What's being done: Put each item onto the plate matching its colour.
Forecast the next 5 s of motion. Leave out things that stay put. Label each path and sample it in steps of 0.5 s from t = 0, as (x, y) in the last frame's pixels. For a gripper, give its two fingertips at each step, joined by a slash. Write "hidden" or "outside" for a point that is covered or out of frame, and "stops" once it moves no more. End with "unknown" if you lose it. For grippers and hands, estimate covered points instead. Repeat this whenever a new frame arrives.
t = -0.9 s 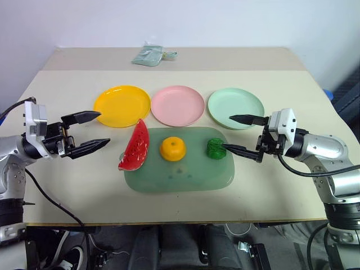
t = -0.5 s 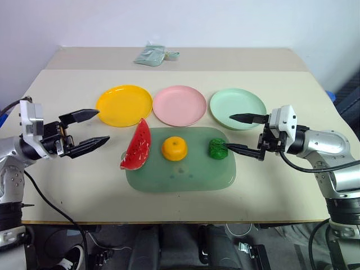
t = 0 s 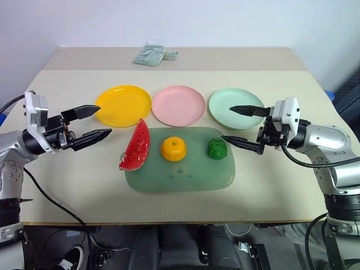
red watermelon slice: (136, 147) (136, 147) (136, 147) (136, 147) (136, 147) (138, 137) (150, 94) (172, 98) (178, 101) stops
left gripper: (101, 107)/(112, 129) (100, 106)/(115, 126) (106, 115)/(128, 130) (120, 112)/(151, 123) (115, 128)/(142, 134) (126, 125)/(141, 127) (140, 84)/(154, 86) (161, 88)/(177, 93) (166, 96)/(178, 112) (172, 125)/(178, 149) (175, 136)/(180, 157)
right gripper: (229, 109)/(220, 136) (219, 107)/(213, 134) (213, 101)/(206, 129) (209, 102)/(202, 130) (210, 102)/(202, 130) (211, 101)/(202, 129) (212, 96)/(202, 123) (219, 90)/(206, 115) (222, 98)/(211, 122) (221, 107)/(212, 131) (220, 114)/(214, 139)

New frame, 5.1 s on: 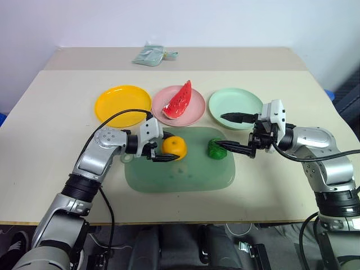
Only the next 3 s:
orange fruit: (173, 148) (138, 87) (116, 92) (119, 101) stops
small green cabbage: (217, 148) (217, 148) (217, 148) (217, 148) (217, 148) (219, 136) (236, 99)
left gripper: (175, 136)/(180, 156) (128, 80)/(148, 91) (105, 90)/(125, 91) (106, 75)/(130, 82) (141, 117)/(148, 143) (146, 114)/(154, 140) (146, 109)/(157, 134)
right gripper: (220, 116)/(214, 141) (225, 91)/(213, 115) (224, 92)/(211, 115) (223, 100)/(211, 123) (214, 132)/(208, 153) (221, 129)/(215, 144) (238, 95)/(227, 105)

